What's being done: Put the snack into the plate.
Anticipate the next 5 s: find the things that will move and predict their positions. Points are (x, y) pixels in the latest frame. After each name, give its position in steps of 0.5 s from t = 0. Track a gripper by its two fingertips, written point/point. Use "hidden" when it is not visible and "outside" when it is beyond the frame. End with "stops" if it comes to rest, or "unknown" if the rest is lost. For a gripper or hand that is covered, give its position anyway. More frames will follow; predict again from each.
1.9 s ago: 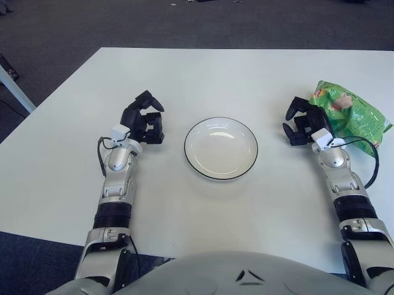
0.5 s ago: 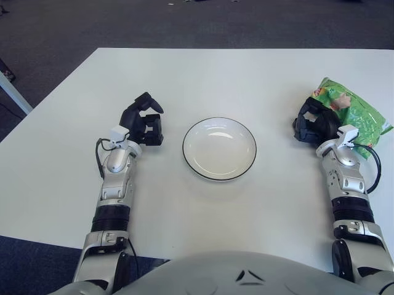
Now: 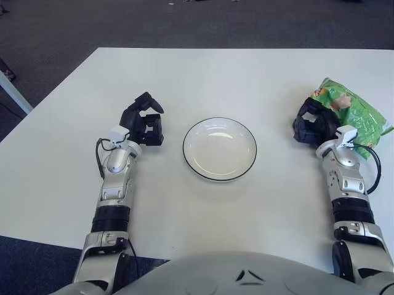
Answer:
right gripper: (295, 120)/(298, 119) (294, 121)/(297, 119) (311, 102)/(318, 101) (335, 85)/(336, 88) (336, 89)/(341, 83) (336, 86)/(345, 76) (332, 89)/(346, 69) (331, 93)/(344, 62) (329, 97)/(341, 62) (328, 101)/(341, 66) (325, 110)/(332, 81)

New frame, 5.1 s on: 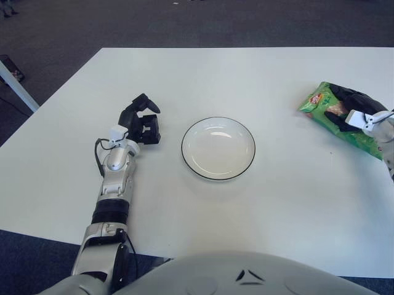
green chip bag: (347, 117) (349, 115) (351, 114) (345, 111) (333, 108) (312, 104) (290, 97) (273, 95) (258, 98) (243, 101) (232, 106)
right gripper: (324, 112)/(329, 85) (328, 111)/(335, 87) (331, 110)/(341, 90) (324, 109)/(333, 92) (312, 105)/(317, 89) (294, 98)/(298, 84) (278, 88)/(282, 73) (264, 83)/(267, 67) (250, 82)/(250, 67) (235, 82)/(234, 67) (222, 89)/(219, 75)

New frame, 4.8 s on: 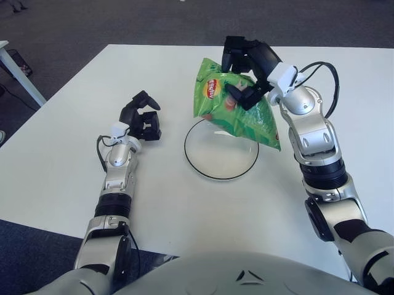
green chip bag: (235, 104) (227, 108) (225, 122) (230, 127) (233, 132) stops
right gripper: (226, 86)/(224, 72) (215, 95)/(212, 81) (213, 111)/(207, 100) (215, 117)/(211, 107) (217, 121)/(212, 111) (227, 129)/(202, 106) (238, 126)/(197, 93) (252, 112)/(207, 76) (267, 90)/(234, 60) (273, 78)/(256, 60) (278, 80)/(267, 73)

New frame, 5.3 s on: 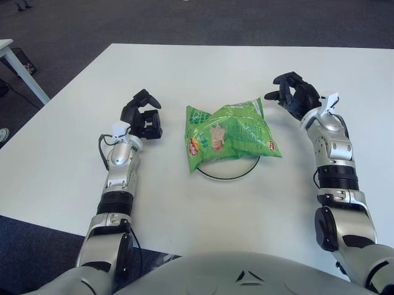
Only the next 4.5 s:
right gripper: (283, 82)/(273, 82) (286, 97)/(282, 98) (289, 104)/(289, 102) (295, 102)/(295, 100) (288, 97)/(292, 93) (281, 97)/(285, 92) (279, 99)/(283, 94) (283, 100)/(286, 96) (288, 101)/(290, 98) (291, 101)/(292, 100)

